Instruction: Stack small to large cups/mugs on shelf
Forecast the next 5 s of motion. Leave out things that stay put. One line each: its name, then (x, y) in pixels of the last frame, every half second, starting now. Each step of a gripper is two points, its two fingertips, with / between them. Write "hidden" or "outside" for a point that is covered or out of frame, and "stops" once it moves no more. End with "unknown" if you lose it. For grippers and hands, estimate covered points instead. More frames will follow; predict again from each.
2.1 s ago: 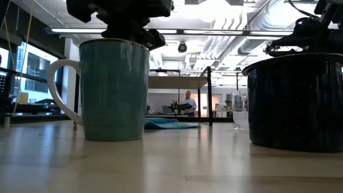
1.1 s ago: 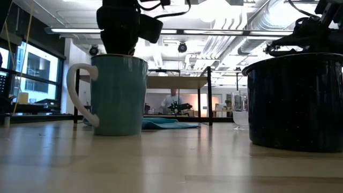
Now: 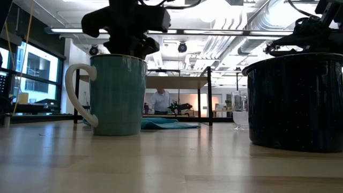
teal mug with white handle: (113, 94) (110, 94) (118, 95) (121, 96) (123, 96) (120, 96) (111, 95) (98, 88) (92, 64) (115, 41) (119, 44)
robot's left gripper: (138, 83)/(133, 83) (135, 81)/(135, 81) (130, 85)/(130, 85) (129, 86)/(129, 85) (129, 87)/(128, 86) (125, 86)/(124, 86) (122, 85)/(122, 85) (111, 81)/(111, 81) (102, 61)/(102, 61) (121, 35)/(121, 35) (120, 40)/(120, 40)

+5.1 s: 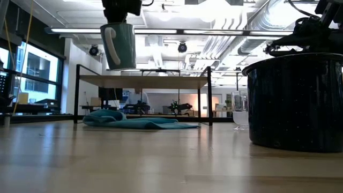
teal mug with white handle: (118, 46) (124, 37) (123, 45) (124, 53) (125, 55) (120, 56) (111, 56) stops
robot's left gripper: (119, 41)/(119, 41) (121, 30)/(121, 30) (118, 36)/(118, 36) (120, 44)/(120, 44) (121, 47)/(121, 47) (121, 43)/(121, 43) (108, 47)/(108, 47) (108, 47)/(108, 47) (111, 50)/(111, 50) stops

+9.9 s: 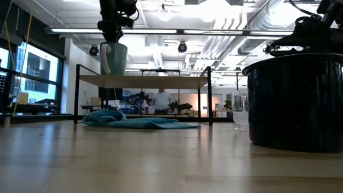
robot's left gripper: (114, 52)/(113, 52) (116, 52)/(116, 52) (116, 52)/(115, 52) (115, 52)/(115, 52) (119, 51)/(119, 51) (120, 23)/(121, 23) outside outside outside outside outside
robot's right gripper: (273, 45)/(270, 54) (273, 45)/(270, 54) (273, 45)/(270, 54) (273, 45)/(270, 54) (273, 45)/(270, 54) (273, 45)/(270, 54) (273, 44)/(271, 53) (266, 35)/(263, 43) (266, 33)/(263, 41) (266, 33)/(263, 41) (268, 30)/(265, 38)

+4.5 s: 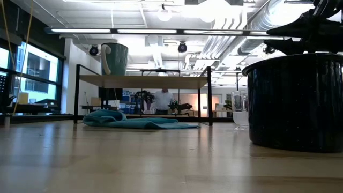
robot's left gripper: outside outside outside outside (72, 7)/outside (66, 26)/(69, 24) (71, 40)/(75, 38) (82, 45)/(85, 42) (107, 36)/(107, 35) (109, 24)/(109, 23) (94, 29)/(93, 27)
robot's right gripper: (266, 33)/(263, 41) (268, 30)/(265, 38) (269, 30)/(266, 38) (273, 38)/(270, 46) (273, 43)/(270, 52) (270, 46)/(267, 53) stops

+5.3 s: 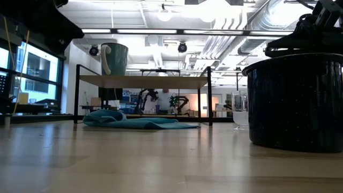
robot's left gripper: (85, 38)/(84, 36) (79, 55)/(78, 54) (76, 60)/(75, 58) (81, 35)/(81, 33) (77, 14)/(76, 12) (78, 14)/(76, 12) (79, 19)/(78, 17) (77, 27)/(76, 25) (77, 28)/(76, 26) (76, 31)/(75, 29) (76, 32)/(75, 31)
robot's right gripper: (267, 46)/(265, 54) (267, 46)/(265, 54) (267, 46)/(265, 54) (274, 40)/(271, 49) (284, 32)/(278, 41) (295, 34)/(286, 44) (286, 43)/(279, 53) (332, 30)/(320, 44) (341, 27)/(338, 42) (326, 21)/(330, 35) (338, 27)/outside

